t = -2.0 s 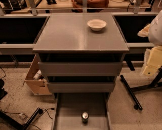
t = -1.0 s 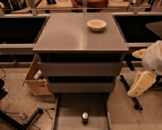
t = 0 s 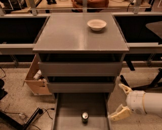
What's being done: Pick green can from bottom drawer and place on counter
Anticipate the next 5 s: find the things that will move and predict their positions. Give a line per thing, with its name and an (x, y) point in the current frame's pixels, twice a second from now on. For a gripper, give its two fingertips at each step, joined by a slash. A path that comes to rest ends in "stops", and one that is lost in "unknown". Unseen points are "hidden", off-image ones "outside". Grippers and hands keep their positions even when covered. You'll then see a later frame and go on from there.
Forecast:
white gripper with yellow fingers: (119, 85)/(109, 117) (120, 83)/(108, 114) (118, 85)/(106, 115) (114, 87)/(102, 115) (111, 89)/(100, 116) (108, 94)/(98, 118) (105, 96)/(96, 120) (103, 100)/(95, 123) (99, 101)/(94, 124) (96, 103)/(92, 125) (93, 104)/(89, 126)

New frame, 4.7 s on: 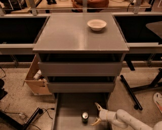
green can: (85, 118) (85, 118) (85, 118) (85, 117) (85, 117) (86, 116) (86, 113) (86, 109) (90, 93) (93, 82) (95, 68)
white gripper with yellow fingers: (95, 103)/(91, 125) (91, 105)/(88, 127) (89, 108)/(86, 125) (87, 111)/(85, 121) (86, 111)/(85, 120) (87, 110)/(85, 119) (87, 107)/(84, 116) (87, 102)/(84, 113) (91, 86)/(88, 96) (95, 74)/(91, 84) (97, 61)/(92, 71)

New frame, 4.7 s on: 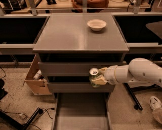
green can: (95, 78) (95, 64) (96, 50) (95, 35) (89, 26) (83, 26) (78, 22) (77, 25) (74, 26) stops
white gripper with yellow fingers: (97, 70)/(92, 80) (98, 57)/(92, 66) (99, 43)/(92, 52) (97, 28)/(91, 37) (91, 20)/(85, 26) (85, 20)/(80, 26) (81, 16)/(75, 22) (79, 20)/(73, 25) (76, 22)/(70, 27) (76, 22)/(70, 27) (75, 21)/(69, 29)

